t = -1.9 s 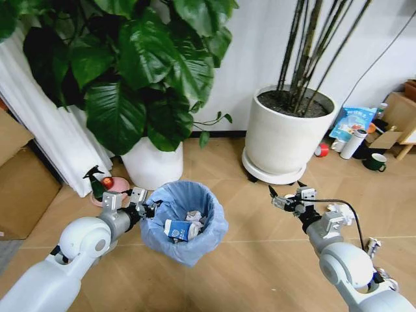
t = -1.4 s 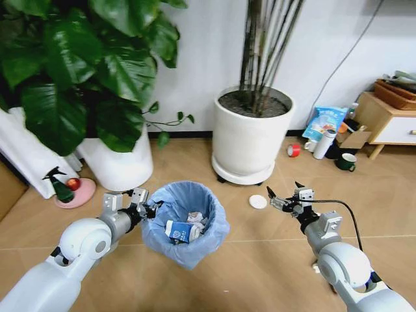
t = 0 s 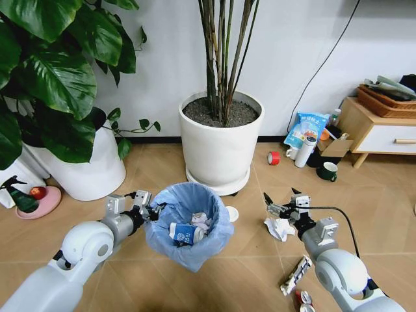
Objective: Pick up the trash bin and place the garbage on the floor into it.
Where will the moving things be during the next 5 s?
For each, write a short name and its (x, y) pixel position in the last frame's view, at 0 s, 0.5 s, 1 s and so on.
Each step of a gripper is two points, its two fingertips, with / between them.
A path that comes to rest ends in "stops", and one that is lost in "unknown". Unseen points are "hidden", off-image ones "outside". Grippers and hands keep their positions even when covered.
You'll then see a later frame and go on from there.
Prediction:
trash bin with blue liner: (188, 226) (190, 226) (191, 227) (192, 228) (192, 228) (190, 228) (189, 227) (190, 226) (196, 222) (199, 215) (194, 213)
crumpled white paper: (280, 229) (280, 230) (280, 232) (281, 233) (280, 233) (282, 230) (279, 196) (265, 163) (217, 168) (203, 189) (197, 199)
robot's left gripper: (165, 204)/(165, 204) (165, 203)/(166, 203) (169, 206)/(169, 206) (168, 205)/(169, 205) (168, 205)/(169, 205) (167, 205)/(168, 205) (166, 205)/(166, 205) (167, 204)/(167, 204) (175, 201)/(175, 201) (179, 193)/(179, 194) (178, 193)/(178, 193)
robot's right gripper: (290, 189)/(266, 193) (309, 218)/(286, 223) (308, 229)/(288, 231) (294, 232)/(276, 233) (283, 232)/(274, 232) (278, 231)/(278, 231) (285, 201)/(285, 201) (259, 158)/(259, 158) (211, 173)/(211, 173) (202, 188)/(198, 191) (208, 182)/(194, 195)

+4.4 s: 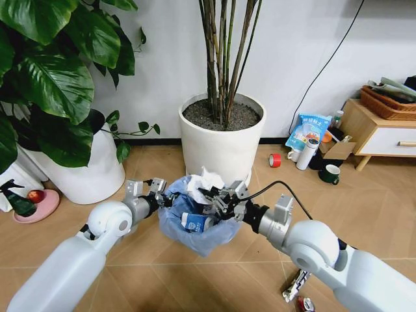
trash bin with blue liner: (200, 215) (195, 214) (190, 212) stops
crumpled white paper: (205, 187) (198, 197) (192, 207) (187, 215) stops
white round cup lid: hidden hidden hidden (231, 218) (231, 218) (231, 218) (231, 217) (232, 217) (234, 216) (239, 210) (243, 202)
robot's left gripper: (178, 194)/(179, 194) (178, 193)/(178, 193) (169, 194)/(169, 194) (165, 190)/(165, 190) stops
robot's right gripper: (203, 188)/(202, 189) (206, 184)/(194, 195) (249, 160)/(227, 168) (269, 195)/(250, 197) (249, 210)/(232, 212) (246, 212)/(230, 215) (249, 213)/(233, 215) (247, 214)/(233, 215) (243, 216)/(238, 217) (242, 215)/(242, 215) (246, 204)/(246, 204)

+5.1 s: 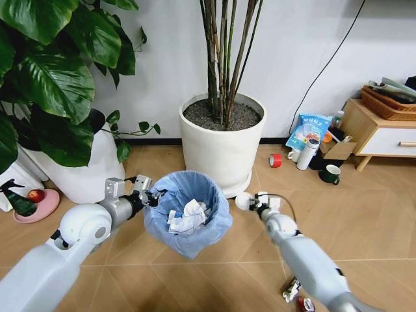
trash bin with blue liner: (188, 213) (191, 216) (196, 215) (198, 213) (196, 212) (194, 212) (191, 212) (192, 213) (193, 215) stops
crumpled white paper: (187, 218) (192, 221) (196, 218) (197, 217) (195, 216) (194, 217) (191, 217) (191, 218) (193, 220) stops
white round cup lid: (244, 201) (254, 162) (216, 148) (194, 173) (196, 193) (197, 207) (195, 207) (196, 208) (197, 209) stops
robot's left gripper: (165, 191)/(166, 191) (169, 195)/(169, 195) (173, 194)/(174, 194) (175, 190)/(175, 191) (175, 190)/(175, 190) (173, 191)/(173, 191) (168, 191)/(169, 191) (169, 190)/(169, 190) (171, 192)/(172, 192) (174, 194)/(174, 194) (173, 195)/(173, 195)
robot's right gripper: (251, 198)/(251, 198) (262, 162)/(262, 162) (226, 140)/(226, 140) (199, 168)/(199, 168) (202, 173)/(191, 181) (231, 158)/(208, 169) (281, 159)/(257, 165) (320, 198)/(296, 205) (332, 240)/(311, 250) (331, 282)/(306, 280) (322, 279)/(299, 274)

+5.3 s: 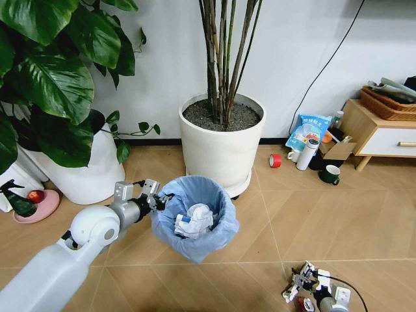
trash bin with blue liner: (194, 218) (194, 217) (194, 216) (194, 216) (199, 218) (207, 221) (207, 220) (207, 220) (204, 218) (201, 218) (198, 221)
crumpled white paper: (194, 223) (193, 222) (193, 221) (194, 221) (198, 224) (205, 226) (205, 225) (205, 225) (203, 223) (200, 223) (197, 225)
white round cup lid: (198, 212) (197, 211) (197, 210) (198, 211) (202, 213) (209, 216) (210, 215) (210, 214) (208, 212) (205, 212) (202, 213)
long black and white wrapper: (298, 281) (295, 279) (295, 276) (302, 225) (274, 161) (241, 143) (218, 165) (209, 187) (208, 194) (205, 195) (203, 197)
robot's left gripper: (173, 195)/(173, 195) (172, 194)/(173, 194) (172, 193)/(172, 193) (172, 193)/(173, 193) (176, 196)/(177, 196) (184, 197)/(184, 198) (184, 197)/(185, 197) (184, 196)/(184, 196) (183, 196)/(184, 196) (176, 194)/(176, 194) (176, 196)/(176, 197)
robot's right gripper: (316, 275)/(293, 269) (305, 275)/(291, 270) (295, 271)/(294, 271) (301, 218)/(301, 218) (272, 150)/(272, 150) (240, 137)/(240, 137) (212, 157)/(212, 157) (208, 171)/(200, 177) (226, 162)/(207, 173) (273, 157)/(248, 163) (298, 174)/(272, 178)

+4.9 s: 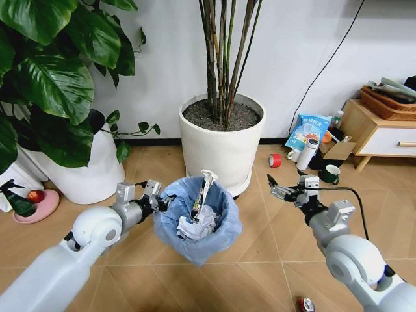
crushed red soda can: (307, 309) (304, 300) (301, 291) (296, 279) (293, 271) (294, 272) (294, 272) (294, 271) (292, 258) (288, 225) (284, 193)
robot's right gripper: (295, 170)/(269, 175) (298, 178)/(272, 182) (300, 183)/(274, 187) (300, 188)/(273, 193) (311, 226)/(286, 229) (318, 263)/(296, 264) (306, 277)/(285, 274) (302, 272)/(281, 269) (297, 272)/(287, 270) (301, 267)/(292, 265) (312, 210)/(301, 210)

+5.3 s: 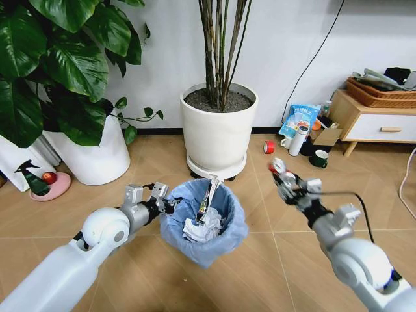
trash bin with blue liner: (204, 222) (212, 220) (213, 216) (211, 215) (201, 216) (195, 216) (192, 224) stops
crumpled white paper: (203, 227) (210, 226) (211, 220) (209, 220) (199, 221) (194, 221) (192, 228) stops
white round cup lid: (208, 216) (215, 216) hidden (214, 211) (205, 212) (199, 212) (197, 218) stops
long black and white wrapper: (207, 199) (216, 198) (218, 193) (214, 193) (205, 195) (200, 195) (199, 202) stops
crushed red soda can: (282, 173) (231, 170) (205, 194) (196, 207) (186, 210) (181, 210) (178, 216) stops
robot's left gripper: (181, 198)/(182, 198) (191, 197)/(191, 197) (192, 192)/(192, 192) (188, 192)/(189, 193) (177, 195)/(178, 195) (172, 195)/(172, 195) (172, 200)/(172, 200) (173, 202)/(173, 202) stops
robot's right gripper: (288, 175)/(277, 177) (232, 170)/(223, 176) (217, 186)/(205, 193) (243, 163)/(220, 173) (278, 167)/(253, 172) (311, 179)/(282, 181) (322, 194)/(290, 195) (320, 194)/(288, 196) (313, 196)/(282, 198) (309, 196)/(278, 199) (307, 195)/(277, 199)

